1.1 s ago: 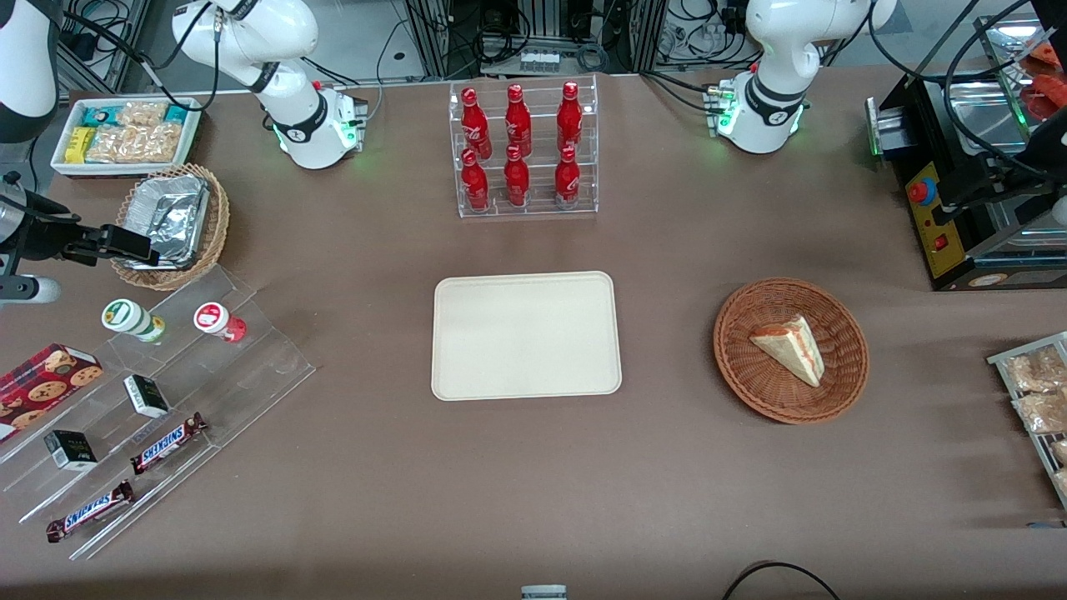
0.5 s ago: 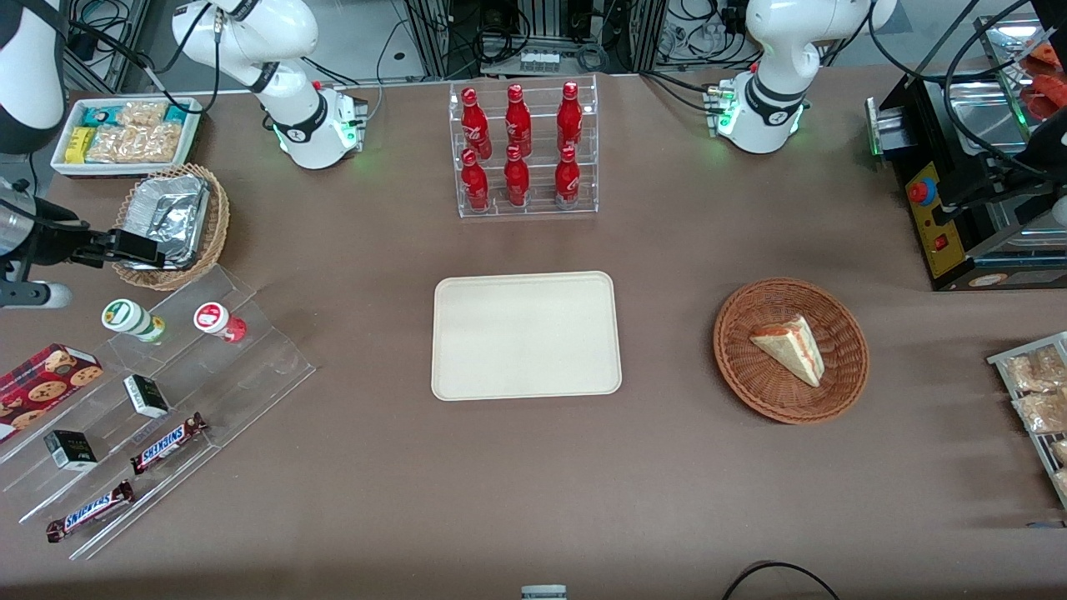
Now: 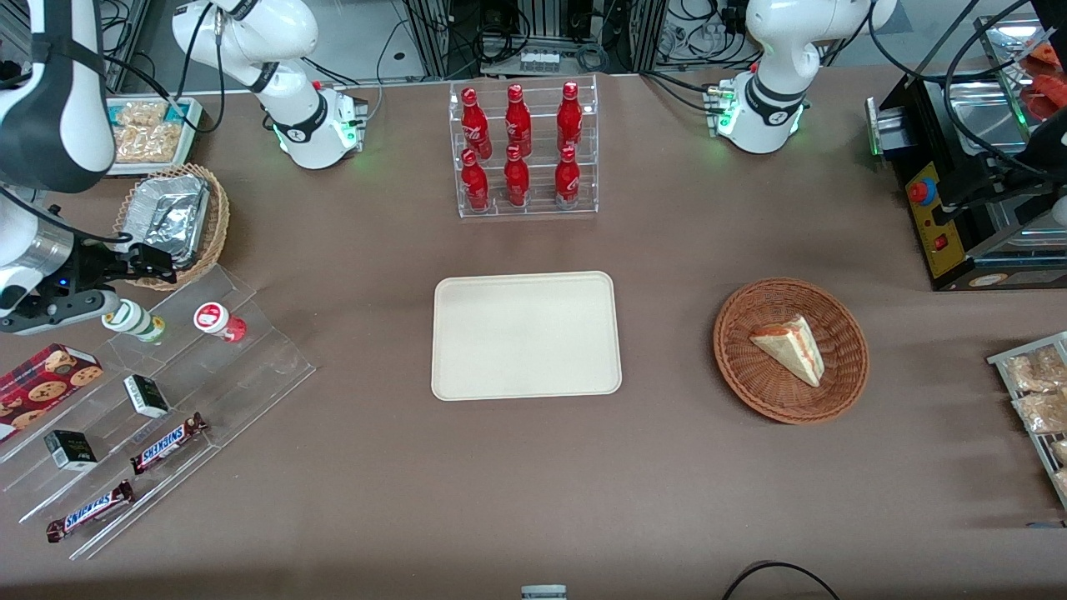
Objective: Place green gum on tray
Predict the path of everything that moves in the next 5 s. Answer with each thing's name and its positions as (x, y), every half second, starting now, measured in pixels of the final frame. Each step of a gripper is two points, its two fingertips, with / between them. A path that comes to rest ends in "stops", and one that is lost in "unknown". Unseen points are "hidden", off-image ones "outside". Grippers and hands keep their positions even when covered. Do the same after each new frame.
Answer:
green gum bottle: (132, 318) (132, 318) (132, 318) (132, 318) (132, 318) (133, 319) (157, 321) (229, 322) (300, 322) hidden hidden
gripper: (116, 295)/(172, 279) (79, 317)/(128, 280) (78, 324)/(123, 287) (91, 329)/(135, 293) (100, 336)/(142, 301) (118, 332)/(143, 311) (128, 334)/(155, 311) (212, 329)/(241, 309) (317, 333)/(348, 319) (403, 334)/(434, 327) (471, 321)/(501, 319)

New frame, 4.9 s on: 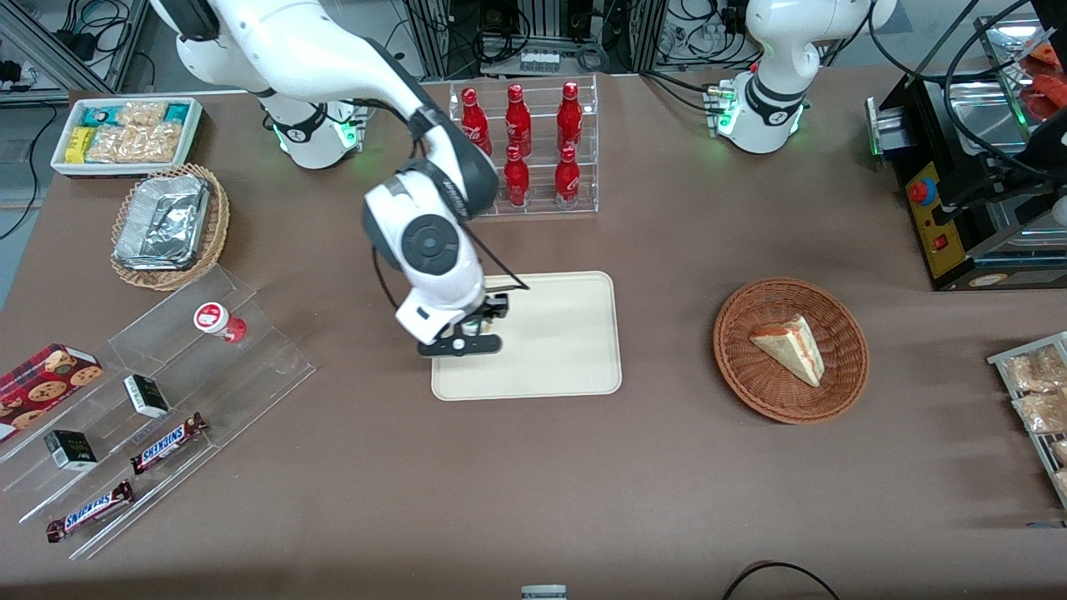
gripper: (458, 321)/(488, 318) (500, 326)/(529, 325) (505, 334)/(533, 333) (507, 334)/(534, 333) (498, 335)/(538, 333) (496, 335)/(539, 333) (487, 324)/(534, 321) (452, 305)/(501, 301) (388, 315)/(440, 308) (291, 330)/(344, 324) (212, 320)/(265, 318)

